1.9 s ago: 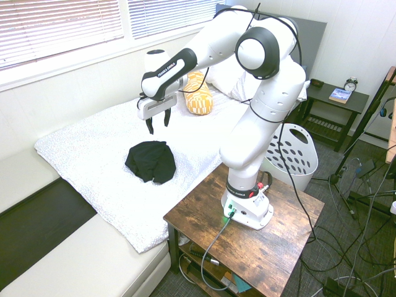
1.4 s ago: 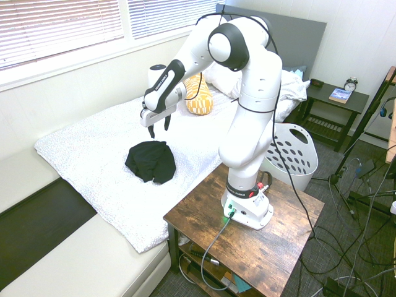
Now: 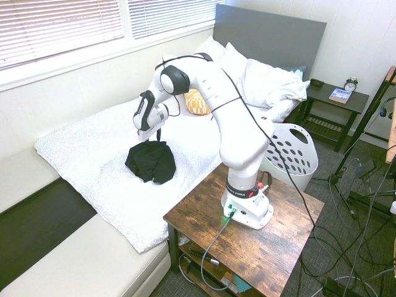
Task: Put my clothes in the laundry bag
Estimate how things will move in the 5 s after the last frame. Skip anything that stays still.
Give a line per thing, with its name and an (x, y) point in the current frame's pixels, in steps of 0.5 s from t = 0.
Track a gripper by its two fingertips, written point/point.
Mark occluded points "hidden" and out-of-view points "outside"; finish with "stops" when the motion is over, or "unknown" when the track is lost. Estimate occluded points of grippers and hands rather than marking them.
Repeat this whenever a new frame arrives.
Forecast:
black garment: (151, 161) (151, 161) (151, 161) (151, 161) (151, 161) (152, 161) (152, 161) (150, 154) (148, 146) (145, 136) (152, 121)
robot gripper: (148, 148)/(158, 141) (147, 152)/(157, 143) (147, 155)/(158, 146) (148, 157)/(158, 148) (150, 155)/(157, 150) (153, 153)/(155, 152) (153, 153)/(155, 152) (147, 137)/(150, 136) (142, 121)/(144, 120) (138, 104)/(140, 103) (146, 84)/(149, 83)

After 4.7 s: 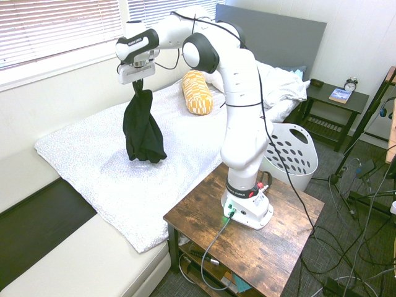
black garment: (143, 129) (160, 113) (179, 106) (203, 99) (230, 94) (244, 95) (255, 97) (268, 111) (271, 131) (272, 144) (271, 155)
robot gripper: (137, 95)/(140, 94) (154, 74)/(157, 74) (182, 64)/(184, 64) (205, 56)/(208, 56) (235, 50)/(238, 50) (253, 53)/(255, 53) (268, 58)/(271, 58) (278, 80)/(280, 81) (277, 105)/(280, 106) (278, 119)/(280, 120) (272, 123)/(282, 126)

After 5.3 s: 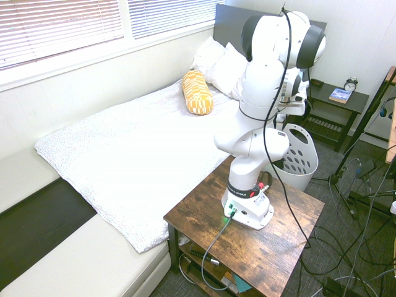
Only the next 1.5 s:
robot gripper: (266, 123)/(283, 127) (249, 109)/(267, 110) (199, 103)/(215, 99) (152, 110)/(166, 103)

